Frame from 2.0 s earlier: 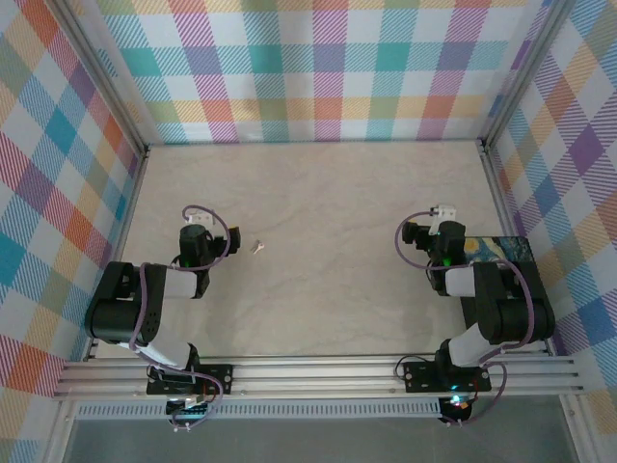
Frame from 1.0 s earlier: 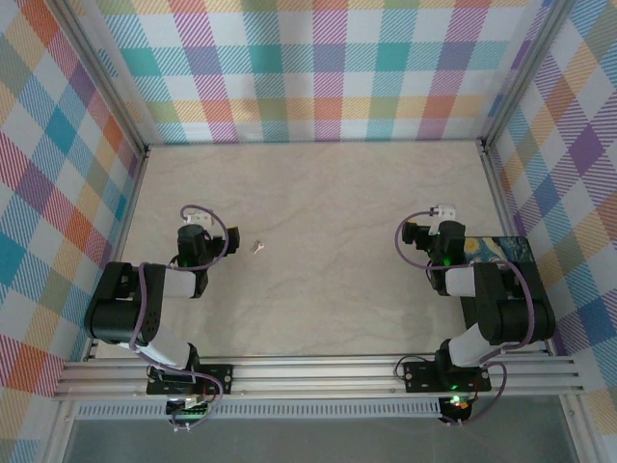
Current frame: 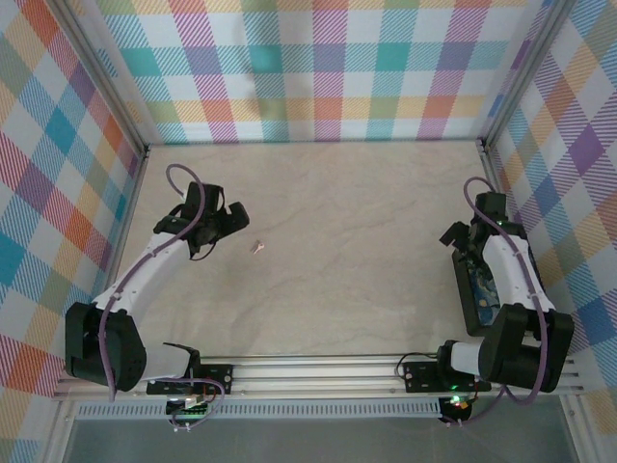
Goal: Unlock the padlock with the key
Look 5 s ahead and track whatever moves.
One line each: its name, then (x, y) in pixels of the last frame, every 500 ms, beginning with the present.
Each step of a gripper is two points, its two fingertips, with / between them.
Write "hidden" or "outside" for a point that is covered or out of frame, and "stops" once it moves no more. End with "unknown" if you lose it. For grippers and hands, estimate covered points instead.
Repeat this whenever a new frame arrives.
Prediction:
tin box with Starry Night lid: (497, 286) (452, 266) (366, 229) (348, 226) (330, 223) (330, 224) (331, 225) (335, 229) (341, 232) stops
small metal padlock: hidden hidden hidden hidden hidden hidden (361, 239) (361, 249) (356, 259) (349, 263) (349, 263)
robot's left gripper: (207, 231)/(239, 216) (216, 233)/(249, 221) (233, 237)/(267, 226) (246, 256)/(279, 246) (263, 241)/(295, 230) (272, 232)/(304, 222) (286, 253)/(318, 242) (291, 250)/(322, 238) (294, 231)/(325, 220) (285, 217)/(315, 206) (243, 245)/(267, 234)
robot's right gripper: (452, 243)/(481, 266) (404, 223)/(433, 238) (330, 192)/(356, 203) (383, 225)/(411, 238) (324, 257)/(351, 263) (356, 209)/(384, 217) (351, 179)/(376, 185) (349, 190)/(367, 196) (366, 220)/(388, 229) (364, 222)/(388, 234) (369, 217)/(386, 225)

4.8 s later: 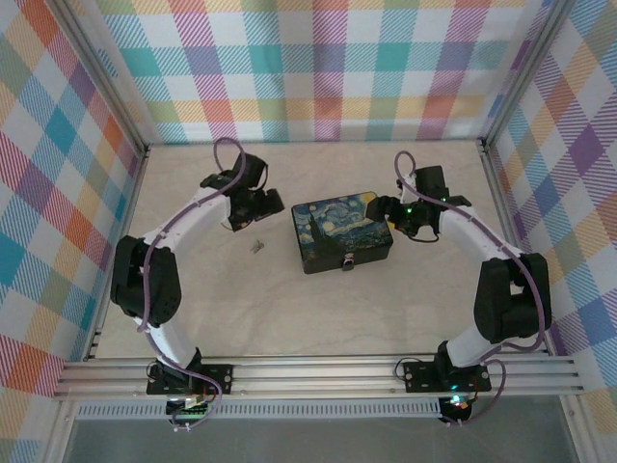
robot's left gripper: (248, 222)/(276, 209) (249, 246)/(267, 236) (255, 243)/(266, 237) (248, 240)/(261, 236) (241, 246)/(251, 244) (247, 255)/(258, 252) (253, 253)/(264, 251) (256, 246)/(266, 245) (260, 250)/(271, 249) (252, 247)/(261, 246) (248, 249)/(257, 248)
robot's right gripper: (367, 215)/(388, 224) (366, 215)/(383, 221) (362, 219)/(378, 225) (354, 223)/(370, 228) (344, 228)/(360, 232) (345, 229)/(362, 233) (345, 229)/(362, 233) (345, 229)/(362, 233) (345, 229)/(362, 233) (344, 229)/(361, 233) (340, 229)/(356, 233)

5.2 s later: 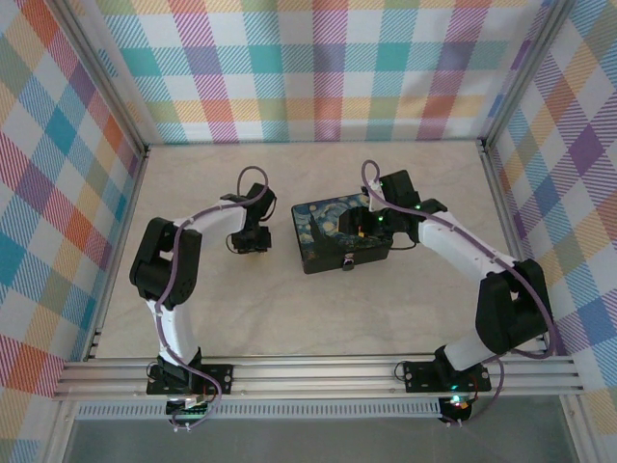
small silver keys: (265, 250) hidden hidden (264, 247) (274, 245) (287, 243) (295, 242) (297, 243) (299, 244) (299, 241) (299, 236)
robot's left gripper: (251, 250)/(259, 250) (253, 252)/(260, 252) (256, 248)/(259, 248) (256, 249)/(256, 249) (256, 241)/(256, 241) (275, 242)/(275, 242) (294, 251)/(294, 251) (297, 250)/(297, 250) (299, 248)/(299, 248) (299, 246)/(299, 246) (298, 235)/(299, 235)
robot's right gripper: (339, 228)/(355, 232) (337, 229)/(354, 232) (338, 228)/(355, 232) (337, 234)/(354, 237) (333, 237)/(350, 239) (308, 238)/(314, 235) (307, 232)/(310, 227) (306, 238)/(308, 234) (302, 239)/(303, 237) stops

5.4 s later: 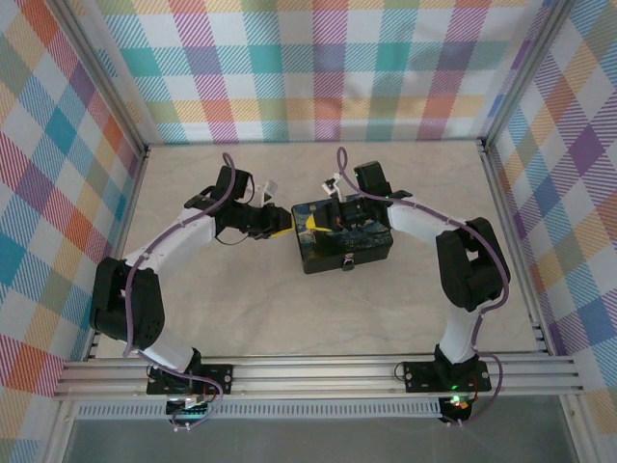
small silver keys: (298, 231) (302, 230) (307, 229) (311, 229) (314, 230) (314, 232) stops
robot's left gripper: (290, 229)/(295, 226) (295, 225)/(300, 223) (298, 226)/(303, 223) (306, 234)/(311, 230) (308, 229)/(313, 225) (310, 229)/(310, 229) (310, 232)/(310, 232) (313, 236)/(313, 236) (313, 235)/(313, 235) (312, 234)/(312, 234) (310, 228)/(310, 228)
robot's right gripper: (307, 226)/(307, 226) (305, 223)/(305, 223) (305, 220)/(305, 220) (307, 220)/(307, 220) (308, 221)/(308, 221) (309, 222)/(310, 222) (322, 211)/(331, 216) (323, 222)/(325, 222) (319, 230)/(320, 231) (318, 230)/(319, 230) (314, 233)/(315, 233)

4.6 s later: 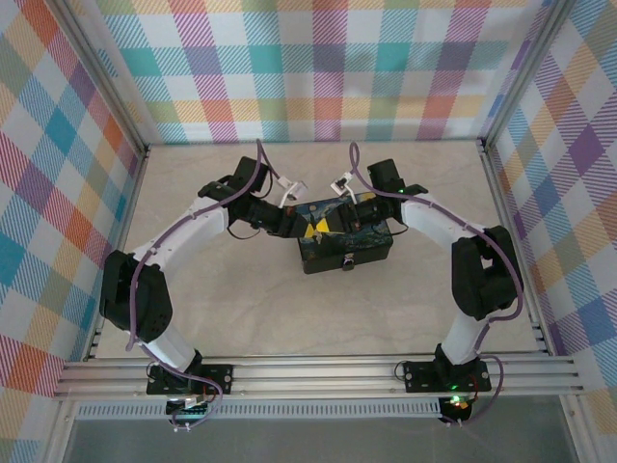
small silver keys: (317, 237) (313, 235) (313, 235) (314, 235) (313, 241) (312, 246) (317, 237) (351, 238) (362, 239) (362, 236) (393, 229)
robot's left gripper: (312, 233)/(312, 233) (310, 228)/(310, 228) (309, 230)/(309, 230) (310, 230)/(310, 230) (308, 228)/(308, 228) (305, 221)/(311, 218) (277, 219)/(292, 212) (283, 244)/(300, 237) (293, 258)/(311, 253) (289, 256)/(307, 251) (331, 269)/(352, 267)
robot's right gripper: (318, 229)/(319, 230) (314, 233)/(315, 233) (316, 230)/(318, 231) (313, 229)/(314, 230) (313, 230)/(313, 230) (315, 240)/(315, 240) (322, 230)/(322, 230) (356, 233)/(356, 233) (366, 234)/(366, 234) (367, 230)/(367, 230) (398, 223)/(398, 223)

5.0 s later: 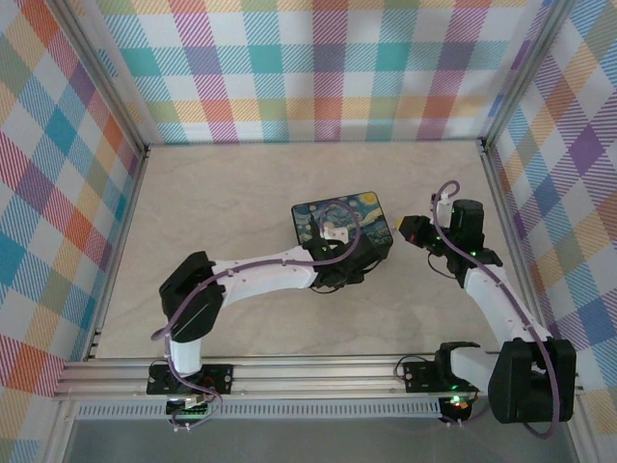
tin box with Starry Night lid: (342, 232) (342, 232) (342, 230) (342, 228) (337, 217) (337, 213) (338, 215) (326, 217) (318, 225) (318, 228) (317, 230)
small silver keys: (393, 229) (397, 231) (398, 234) (395, 237) (389, 241) (369, 245) (364, 251) (364, 244) (353, 251) (347, 250) (341, 249)
robot's left gripper: (331, 269)/(352, 267) (338, 270)/(356, 268) (343, 265)/(355, 264) (341, 262)/(349, 262) (335, 247)/(344, 247) (336, 236)/(344, 233) (341, 232)/(349, 227) (328, 233)/(335, 227) (323, 241)/(330, 234) stops
robot's right gripper: (398, 223)/(398, 223) (404, 229)/(404, 229) (403, 228)/(403, 228) (400, 233)/(400, 233) (398, 234)/(398, 234) (375, 247)/(375, 247) (368, 246)/(369, 246) (368, 237)/(368, 237) (355, 250)/(355, 250) (346, 245)/(346, 245) (342, 246)/(342, 246)

